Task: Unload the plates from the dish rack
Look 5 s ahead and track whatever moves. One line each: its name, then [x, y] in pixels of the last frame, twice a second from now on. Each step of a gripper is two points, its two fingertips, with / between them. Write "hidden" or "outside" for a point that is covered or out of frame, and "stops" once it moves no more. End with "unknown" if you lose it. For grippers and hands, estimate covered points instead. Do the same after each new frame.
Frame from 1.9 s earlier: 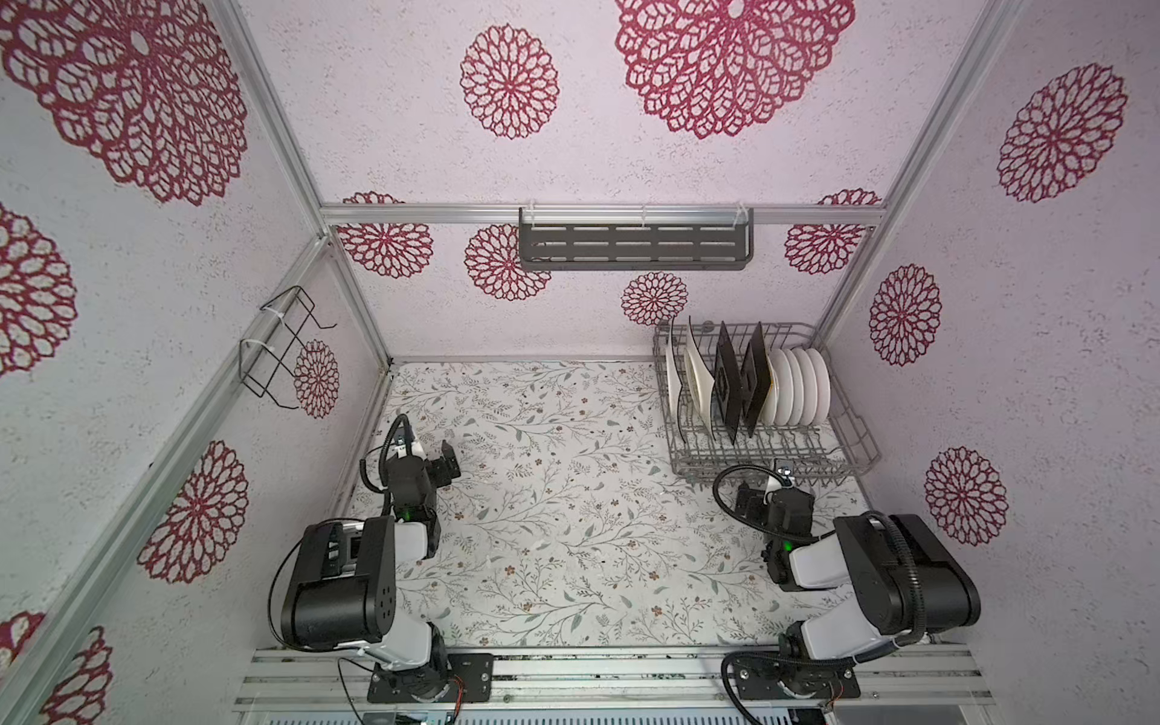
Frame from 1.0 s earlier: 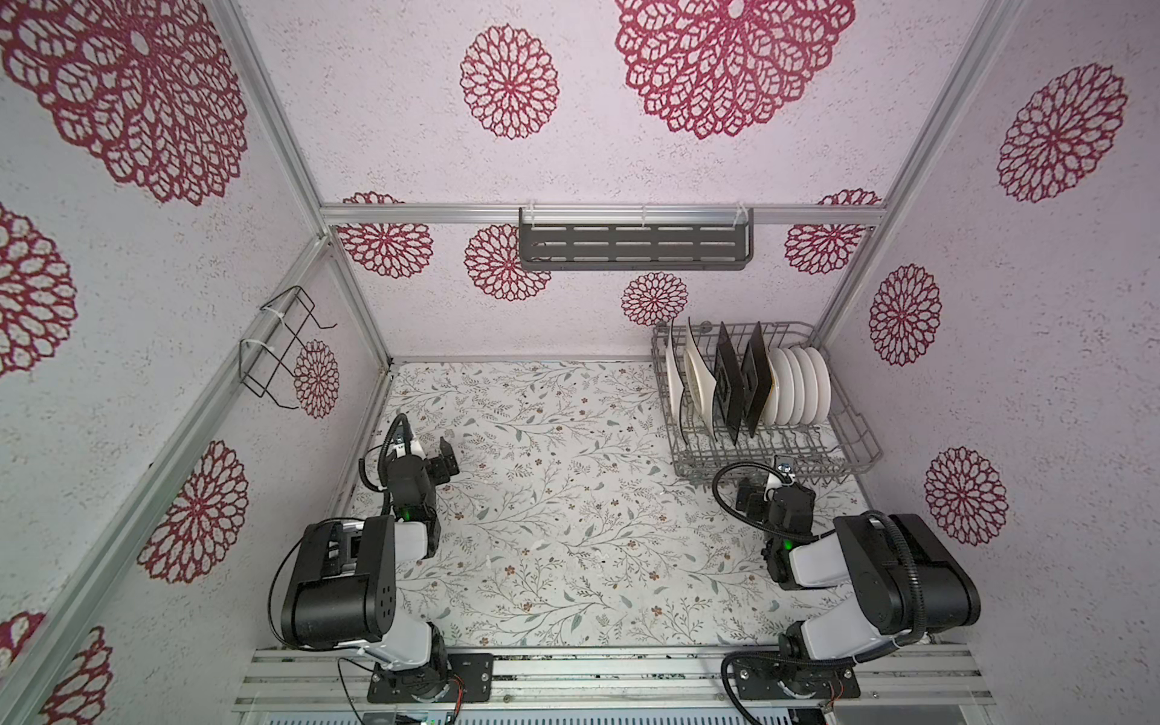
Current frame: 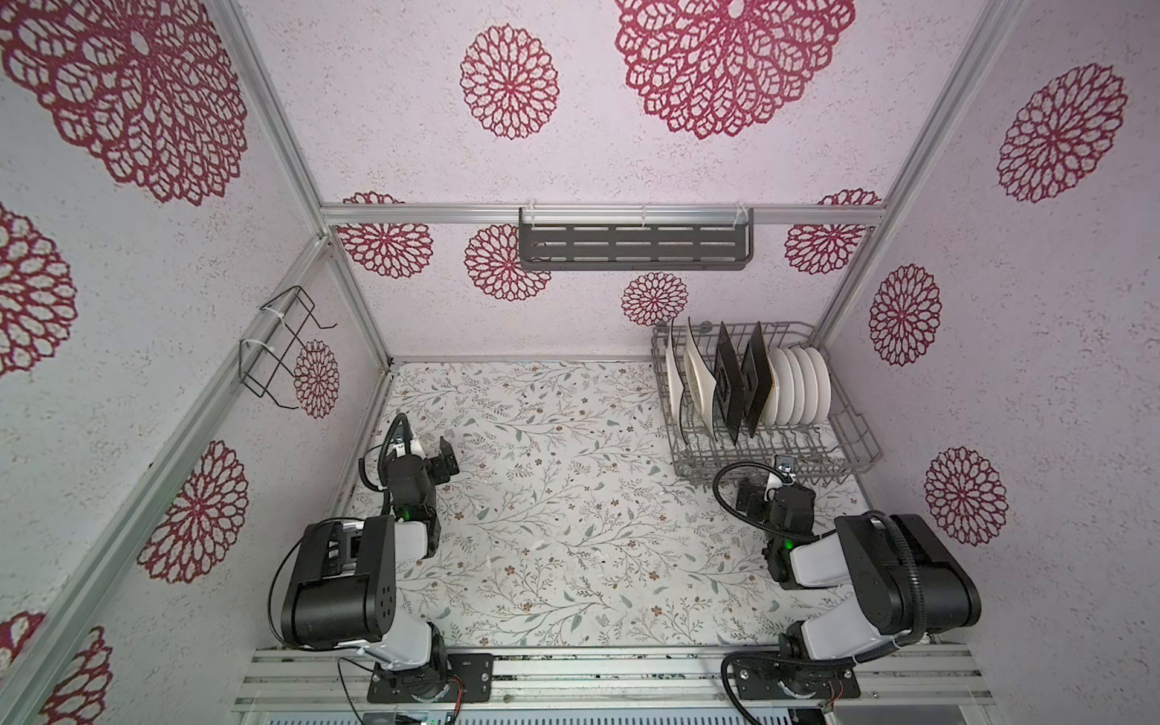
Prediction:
robot's left gripper: [395, 452]/[439, 439] [397, 407]/[447, 397] [468, 383]/[518, 395] [490, 434]/[535, 456] [507, 456]/[548, 480] [524, 456]/[561, 480] [531, 452]/[566, 477] [543, 456]/[575, 479] stops
robot's right gripper: [747, 480]/[794, 486] [744, 468]/[790, 470] [711, 421]/[757, 407] [675, 427]/[715, 406] [666, 426]/[700, 410] [662, 404]/[694, 392] [662, 396]/[692, 384] [661, 394]/[688, 384] [666, 391]/[681, 385] stops

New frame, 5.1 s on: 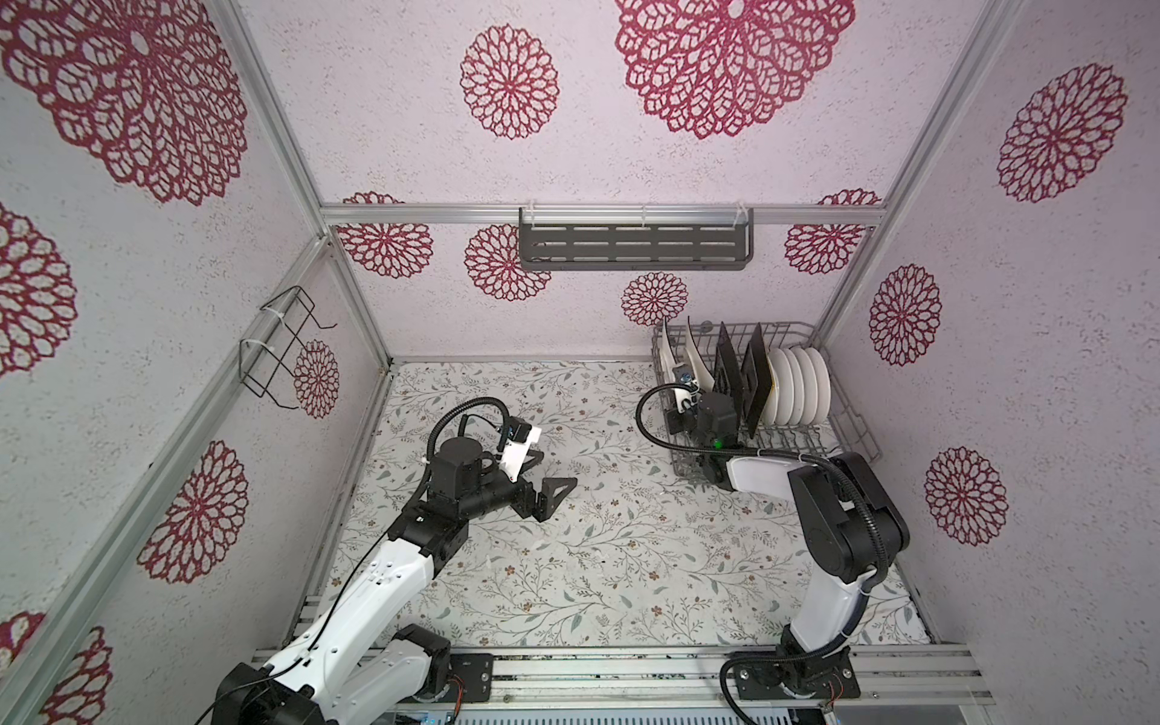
square white plate with dark rim: [671, 373] [671, 372] [675, 371] [681, 367] [689, 362] [673, 356] [633, 372] [607, 389] [591, 402] [580, 399] [571, 401]
robot's left gripper: [543, 455]/[575, 482] [543, 458]/[575, 484] [544, 459]/[576, 484] [546, 461]/[578, 488] [546, 464]/[579, 491] [539, 461]/[574, 488] [531, 426]/[569, 442] [532, 417]/[561, 412] [536, 418]/[561, 400] [540, 420]/[561, 401] [548, 420]/[558, 411]
robot's right gripper: [670, 390]/[677, 387] [673, 391]/[679, 389] [676, 393]/[682, 391] [683, 390]/[689, 388] [691, 381]/[697, 379] [691, 365]/[697, 363] [634, 403]/[639, 398] [614, 417]/[618, 411] [588, 432]/[591, 426] [571, 430]/[573, 424] [563, 432]/[565, 427]

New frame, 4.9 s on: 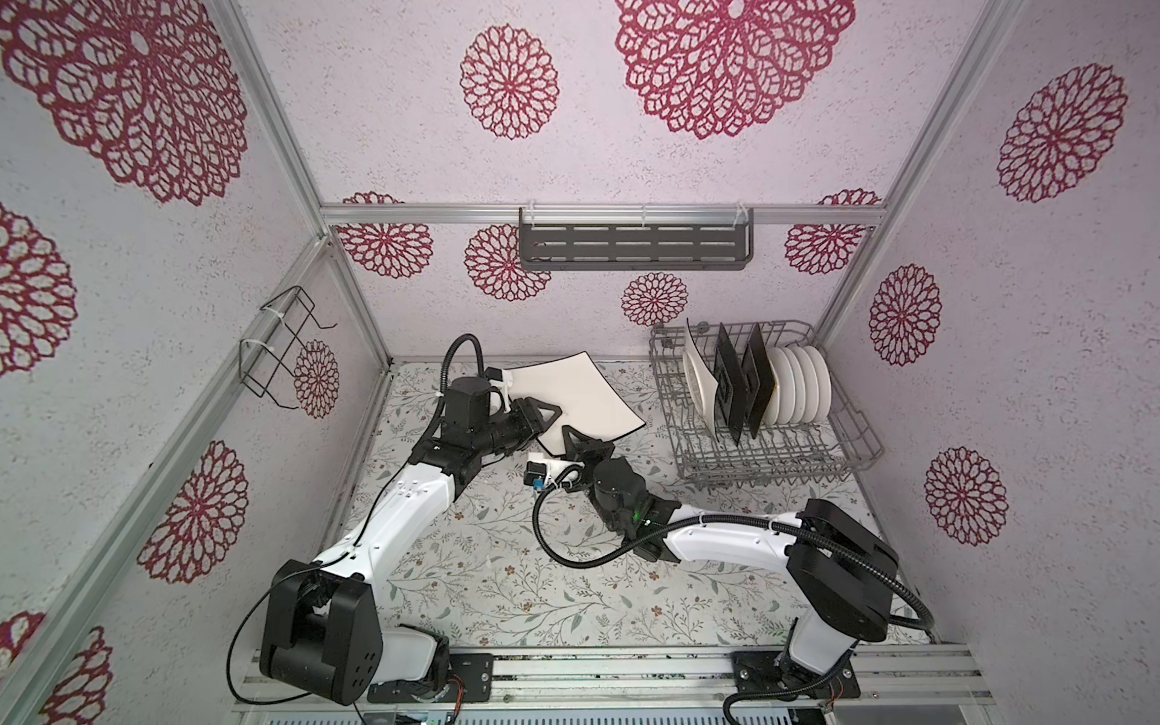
robot's left gripper: [547, 419]/[558, 409] [551, 419]/[557, 413] [547, 423]/[552, 419] [541, 419]/[546, 416] [550, 409]/[554, 406] [554, 394]/[557, 391] [551, 397]/[555, 394] [552, 396]/[556, 394] [547, 404]/[554, 399] [542, 405]/[552, 399] [530, 409]/[543, 404]
robot's right gripper: [563, 432]/[565, 427] [564, 432]/[566, 427] [555, 452]/[564, 424] [577, 446]/[606, 402] [610, 430]/[640, 396] [603, 418]/[629, 401] [603, 417]/[627, 410] [602, 419]/[625, 415] [601, 420]/[624, 416] stops

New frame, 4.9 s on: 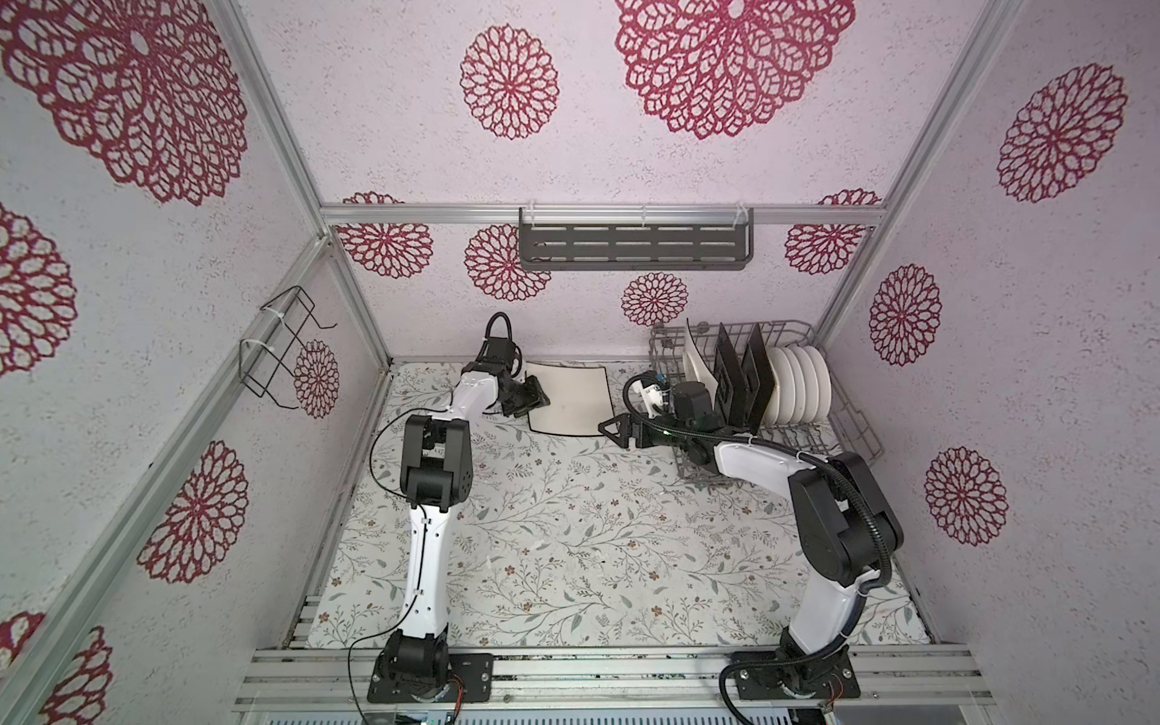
robot's left gripper: [534, 406]/[547, 400] [525, 411]/[540, 406] [527, 410]/[541, 406] [532, 409]/[545, 404] [529, 407]/[550, 401] [512, 400]/[547, 391] [485, 362]/[529, 358] [489, 372]/[540, 379] [482, 424]/[530, 446] [492, 444]/[536, 475] [496, 441]/[539, 473]
robot's right gripper: [600, 427]/[623, 424] [599, 428]/[622, 426] [601, 428]/[623, 427] [599, 427]/[620, 427] [599, 426]/[621, 425] [605, 399]/[633, 389] [642, 391]/[681, 376] [692, 438]/[729, 419] [694, 444]/[727, 427] [697, 441]/[727, 426] [696, 421]/[725, 407]

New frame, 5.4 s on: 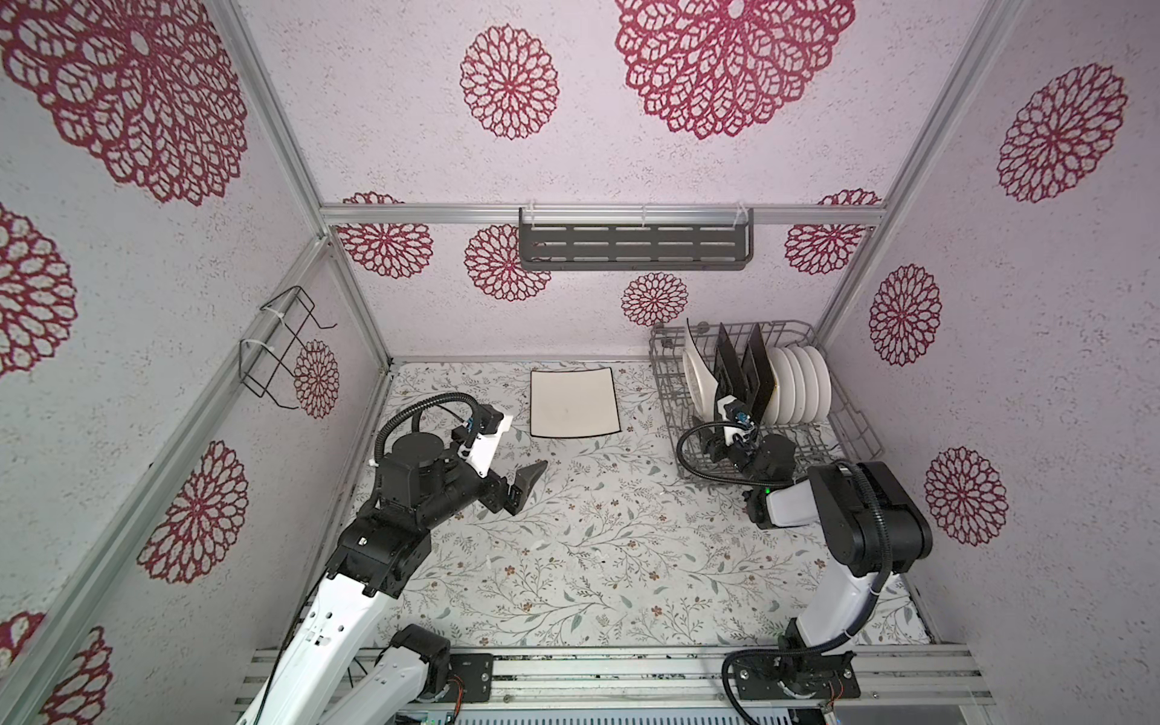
square white plate with dark rim: [700, 377] [700, 377] [700, 377] [700, 377] [703, 375] [707, 373] [710, 371] [707, 370] [701, 371] [691, 373] [672, 375]
robot's right gripper: [694, 417]/[721, 404] [694, 409]/[716, 399] [699, 405]/[713, 399] [701, 403]/[710, 399] [702, 401]/[707, 399] [706, 399]/[711, 397] [710, 394]/[715, 393] [709, 390]/[713, 389] [703, 387]/[708, 385] [691, 380]/[696, 377] [669, 382]/[674, 378]

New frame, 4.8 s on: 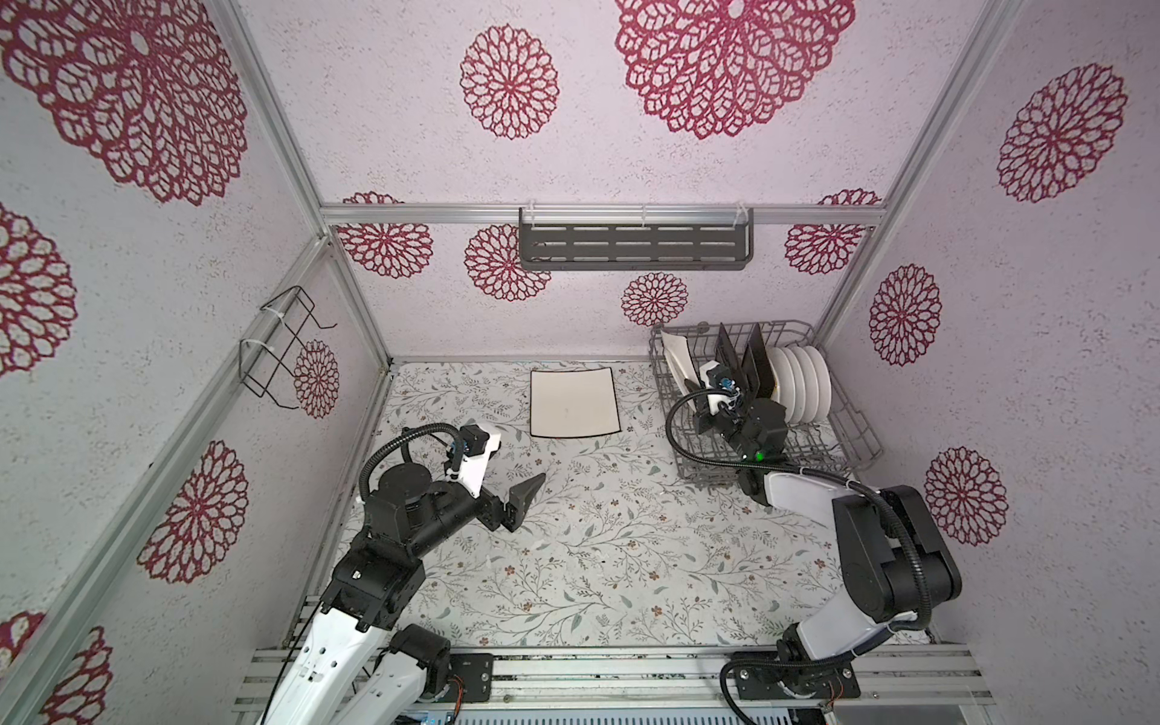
square white plate with dark rim: [685, 373] [658, 376] [631, 379] [603, 399] [592, 400] [583, 401] [579, 402] [575, 404] [576, 407] stops
robot's left gripper: [501, 444]/[543, 476] [482, 397]/[524, 411] [509, 405]/[541, 406] [519, 400]/[545, 393] [520, 408]/[545, 397] [523, 412]/[546, 399] [531, 413]/[546, 401] [538, 409]/[545, 404] [539, 406]/[543, 403] stops
robot's right gripper: [686, 379]/[690, 377] [656, 386]/[660, 381] [633, 406]/[635, 401] [601, 435]/[602, 430] [590, 435]/[591, 430] [576, 445]/[576, 440] [572, 449]/[572, 444] [570, 446]/[570, 442] [570, 445]/[571, 441] [575, 450]/[577, 434] [581, 457]/[592, 415]

